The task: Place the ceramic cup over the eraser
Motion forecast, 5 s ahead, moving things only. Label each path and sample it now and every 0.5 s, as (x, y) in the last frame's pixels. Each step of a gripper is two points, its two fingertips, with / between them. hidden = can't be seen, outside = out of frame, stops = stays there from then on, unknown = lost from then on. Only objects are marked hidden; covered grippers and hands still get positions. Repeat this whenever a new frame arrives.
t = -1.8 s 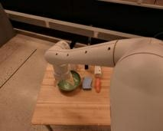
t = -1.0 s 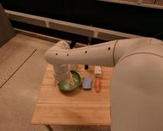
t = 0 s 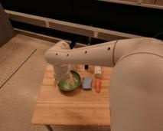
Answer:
robot's right gripper: (56, 86)/(72, 84) (57, 85)/(73, 83) (67, 66)/(81, 64) (70, 63)/(84, 60) (75, 57)/(88, 54) (68, 56)/(80, 51) (68, 56)/(79, 51) (65, 55)/(77, 49) (65, 57)/(76, 51) (64, 58)/(74, 52) (67, 60)/(77, 55)

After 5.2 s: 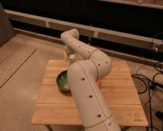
white ceramic cup: (72, 62) (70, 62) (69, 58) (65, 44) (66, 40) (69, 41) (75, 42) (79, 45) (80, 45) (83, 47) (84, 48)
robot's right gripper: (66, 61)/(76, 56) (67, 60)/(71, 58) (68, 55)/(68, 55) (65, 41)/(66, 40) (66, 35)/(67, 35) (68, 37)/(69, 36) (74, 37)/(75, 37) (79, 40)/(80, 39) (79, 40)/(79, 40) (82, 42)/(83, 41) (84, 43)/(85, 43)

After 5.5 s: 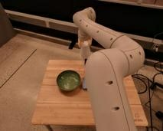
white ceramic cup: (85, 50) (85, 52) (85, 54) (85, 56) (85, 59) (86, 60) stops
robot's right gripper: (85, 45)/(86, 45) (85, 47)/(86, 47) (85, 50)/(86, 49) (85, 51)/(86, 51) (85, 54)/(86, 54) (85, 56)/(86, 56) (84, 57)/(90, 56) stops

